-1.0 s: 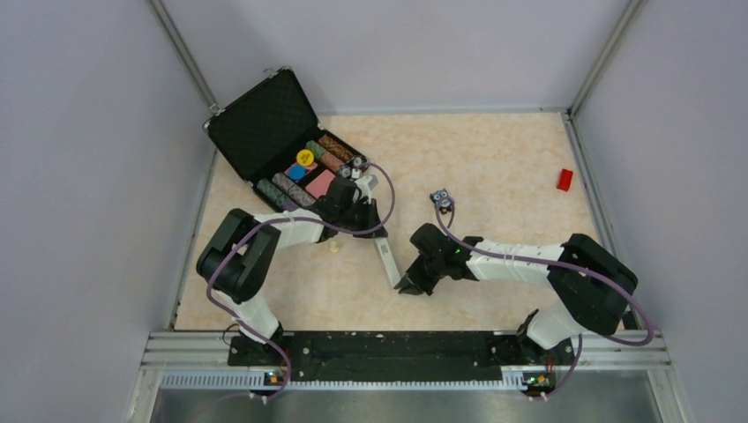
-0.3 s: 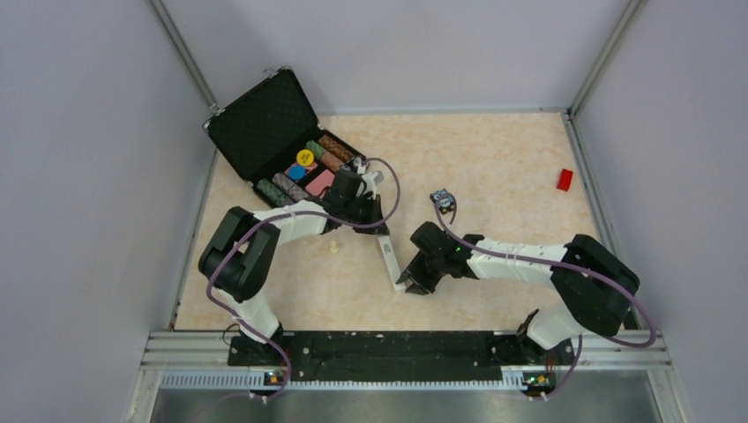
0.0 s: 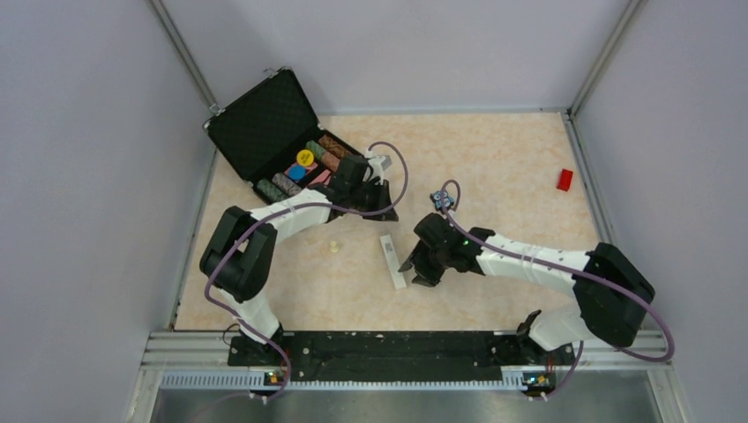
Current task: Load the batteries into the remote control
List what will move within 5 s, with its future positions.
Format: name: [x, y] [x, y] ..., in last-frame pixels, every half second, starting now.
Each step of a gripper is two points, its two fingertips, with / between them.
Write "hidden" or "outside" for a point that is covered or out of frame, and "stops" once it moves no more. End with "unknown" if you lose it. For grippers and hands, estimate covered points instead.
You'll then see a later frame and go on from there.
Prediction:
white remote control: [393, 262] [393, 262] hidden hidden [373, 235] [367, 224] [362, 211] [362, 208] [362, 211] [361, 217] [365, 237]
robot's left gripper: [396, 218]/[397, 218] [364, 206]/[369, 206] [316, 222]/[323, 220] [314, 224]/[322, 220] [320, 228]/[333, 221] [340, 210]/[354, 208] [353, 191]/[353, 191] [359, 196]/[360, 195] [366, 201]/[366, 198] [371, 206]/[372, 204] [365, 220]/[371, 218]
robot's right gripper: [401, 270]/[412, 279] [385, 259]/[409, 261] [390, 277]/[411, 271] [394, 276]/[403, 273] [377, 267]/[386, 265] [363, 235]/[368, 235] [360, 230]/[363, 230] [360, 229]/[362, 229] [358, 230]/[360, 231] [358, 233]/[362, 235] [392, 242]/[407, 248]

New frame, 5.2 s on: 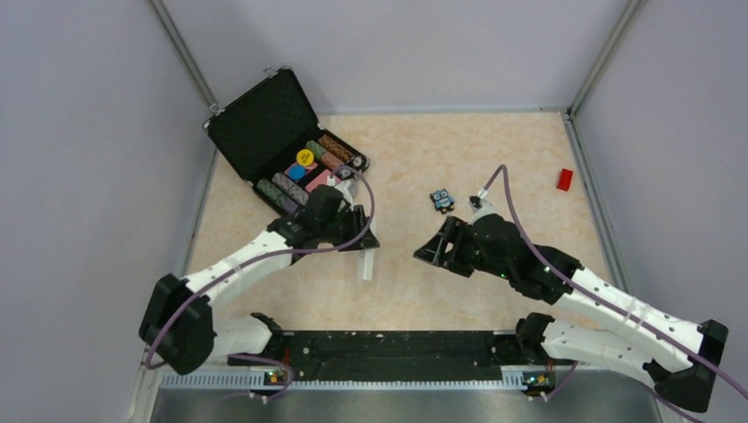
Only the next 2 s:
robot's left gripper: [368, 244]/[377, 243] [363, 256]/[373, 256] [356, 256]/[387, 255] [343, 238]/[375, 232] [263, 259]/[284, 249]
robot's right gripper: [416, 253]/[433, 259] [432, 261]/[451, 268] [444, 270]/[462, 276] [478, 269]/[505, 280] [555, 252]/[579, 265]

